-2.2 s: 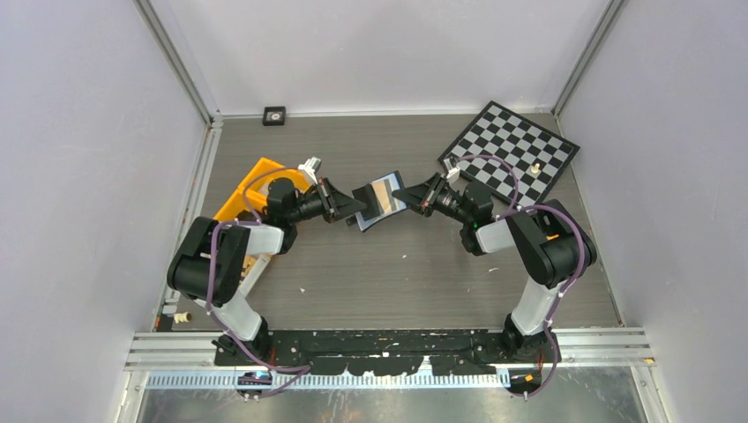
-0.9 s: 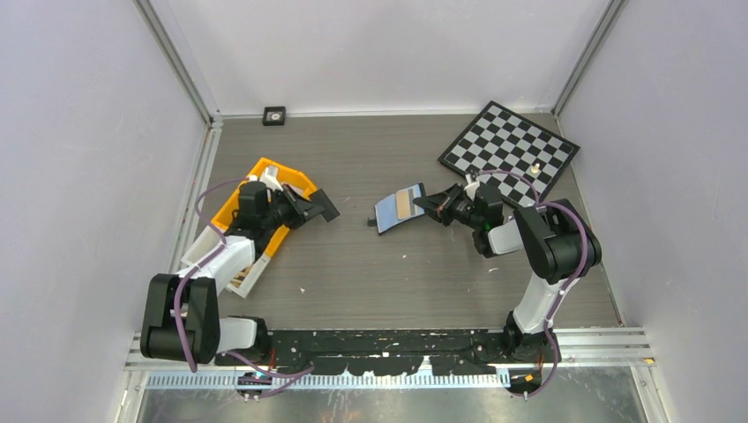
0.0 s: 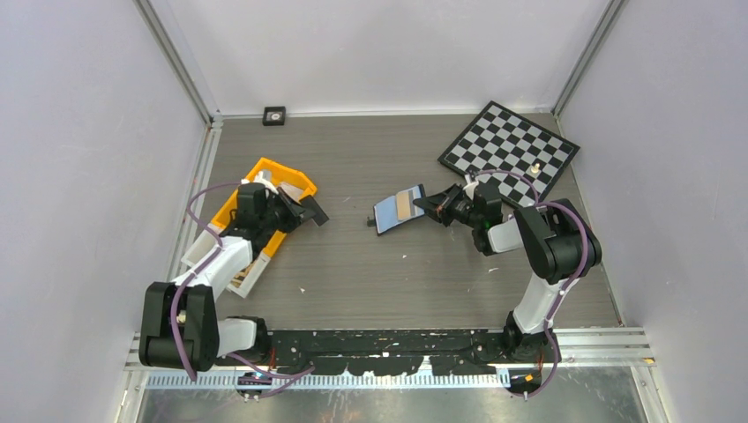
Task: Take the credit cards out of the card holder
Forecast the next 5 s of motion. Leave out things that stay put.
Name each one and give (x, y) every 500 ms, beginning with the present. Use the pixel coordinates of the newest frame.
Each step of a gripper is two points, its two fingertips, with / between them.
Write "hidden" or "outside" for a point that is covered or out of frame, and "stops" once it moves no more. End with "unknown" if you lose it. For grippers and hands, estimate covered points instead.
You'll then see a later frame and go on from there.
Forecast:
black credit card: (313, 211) (292, 211) (277, 212) (278, 213) (270, 215) (263, 222) (259, 225) (259, 224) hidden hidden hidden
robot's left gripper: (313, 213)/(313, 213) (290, 210)/(290, 209) (277, 213)/(278, 213) (282, 216)/(282, 215) (271, 214)/(272, 214) (259, 212)/(260, 212) (265, 220)/(270, 215) (264, 206)/(287, 190) (290, 203)/(291, 202) (311, 213)/(312, 212) (348, 214)/(351, 213)
robot's right gripper: (415, 202)/(415, 203) (415, 204)/(415, 204) (414, 207)/(421, 215) (412, 197)/(426, 210) (410, 226)/(424, 230) (409, 240)/(422, 244) (415, 231)/(430, 233) (401, 246)/(415, 247) (404, 223)/(423, 225) (387, 214)/(400, 216) (418, 199)/(441, 208)

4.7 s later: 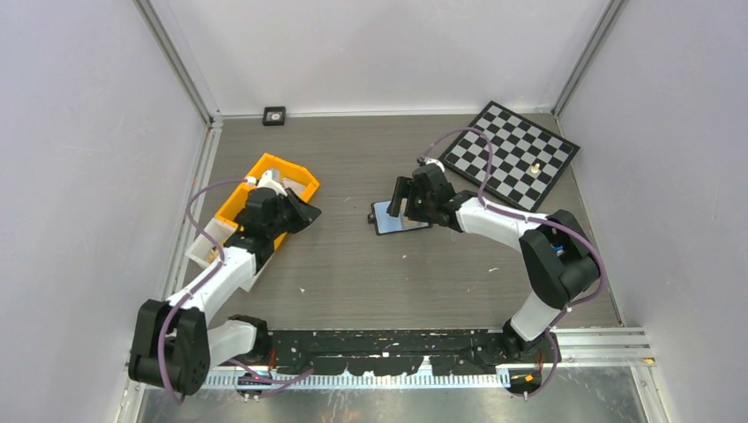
robot's left gripper: (318, 212)/(319, 210) (362, 222)/(370, 221) (366, 218)/(377, 216) (369, 216)/(369, 216) (360, 228)/(361, 228) (357, 227)/(363, 226) (358, 242)/(363, 240) (364, 234)/(371, 232) (374, 209)/(381, 209) (384, 219)/(388, 219) (385, 215)/(387, 214)
robot's right gripper: (391, 210)/(415, 214) (416, 205)/(437, 213) (414, 213)/(420, 216) (408, 214)/(408, 214) (408, 210)/(410, 211) (409, 211)/(430, 221) (413, 216)/(432, 224) (406, 215)/(423, 222) (401, 215)/(419, 221) (411, 216)/(428, 222) (405, 209)/(413, 216)

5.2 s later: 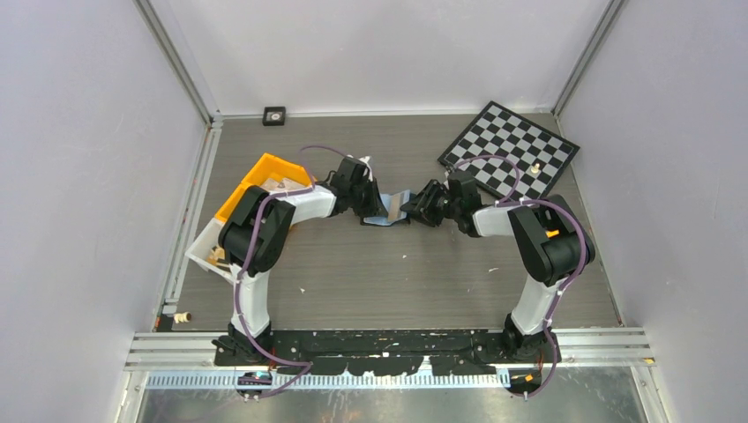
robot's left gripper: (386, 215)/(388, 214) (385, 216)/(387, 215) (373, 215)/(378, 213) (374, 208)/(380, 207) (375, 200)/(380, 199) (377, 197)/(382, 196) (375, 209)/(385, 206) (374, 210)/(387, 206) (382, 220)/(394, 216) (388, 218)/(389, 218) (388, 221)/(389, 221)
robot's right gripper: (401, 208)/(408, 215) (405, 212)/(406, 213) (407, 209)/(407, 209) (398, 203)/(398, 203) (398, 201)/(398, 201) (401, 200)/(401, 200) (403, 208)/(403, 208) (403, 211)/(404, 211) (404, 216)/(411, 218) (400, 213)/(409, 217) (399, 213)/(403, 215)

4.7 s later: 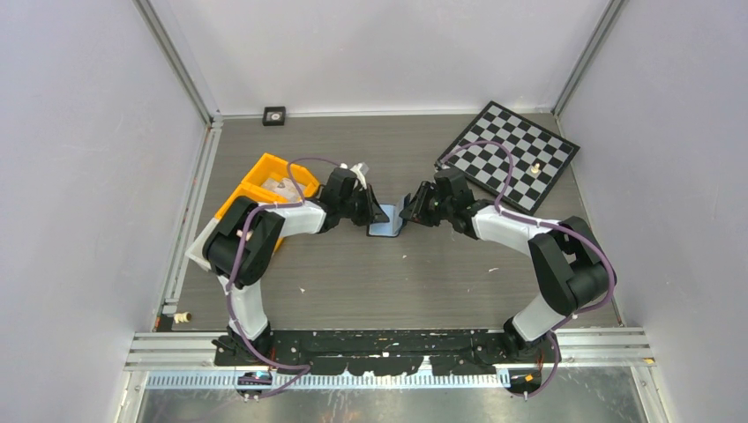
black card holder with blue sleeves: (388, 219) (386, 217) (388, 218) (387, 218) (386, 217) (383, 217) (384, 217) (385, 216) (392, 221) (400, 228) (402, 229)

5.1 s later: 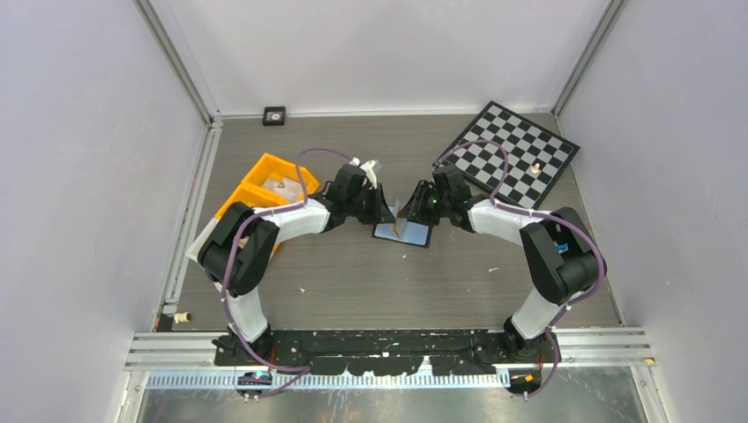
black card holder with blue sleeves: (402, 229) (400, 226) (399, 226) (393, 219) (394, 214) (392, 213) (392, 212) (393, 212) (392, 210) (389, 205) (396, 204)
gold credit card: (396, 220) (399, 219) (396, 217) (389, 212) (393, 206) (393, 204) (393, 204) (395, 203) (395, 202) stops
robot's left gripper: (394, 220)/(395, 220) (391, 216)/(392, 216) (389, 222)/(393, 221) (387, 217)/(388, 217) (390, 212)/(390, 212) (389, 209)/(389, 209) (389, 209)/(390, 209) (390, 209)/(390, 209) (391, 207)/(391, 206) stops
robot's right gripper: (400, 215)/(408, 219) (425, 208)/(426, 209) (405, 215)/(413, 218) (400, 213)/(409, 218) (398, 207)/(406, 213) (397, 206)/(403, 213) (398, 206)/(404, 211) (405, 213)/(410, 215) (406, 214)/(415, 218) (398, 202)/(407, 210) (400, 203)/(401, 203)

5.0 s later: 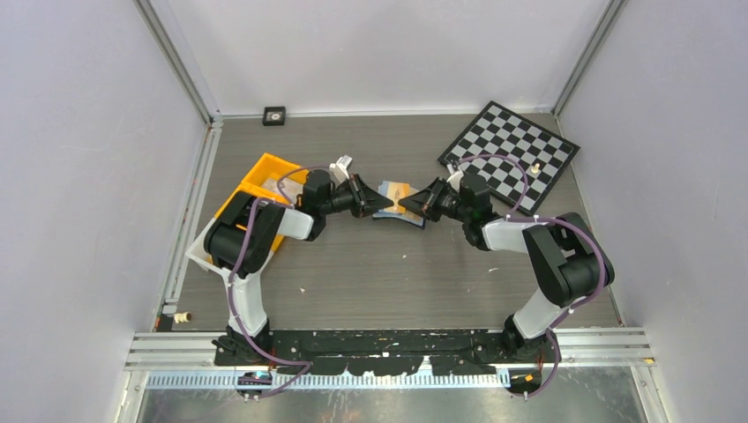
black card holder with blue sleeves: (396, 204) (381, 215) stops
gold credit card: (399, 197) (404, 206) (406, 194) (398, 194) (391, 193) (380, 194) (360, 193) hidden hidden (240, 254) (239, 261)
robot's left gripper: (393, 204)/(393, 203) (380, 204)/(382, 202) (365, 199)/(372, 194) (383, 213)/(389, 210) (381, 202)/(385, 200) (381, 196)/(382, 196) (355, 193)/(356, 193) (269, 195)/(269, 194) (224, 223)/(224, 222) (219, 236)/(220, 235) (220, 253)/(223, 249)

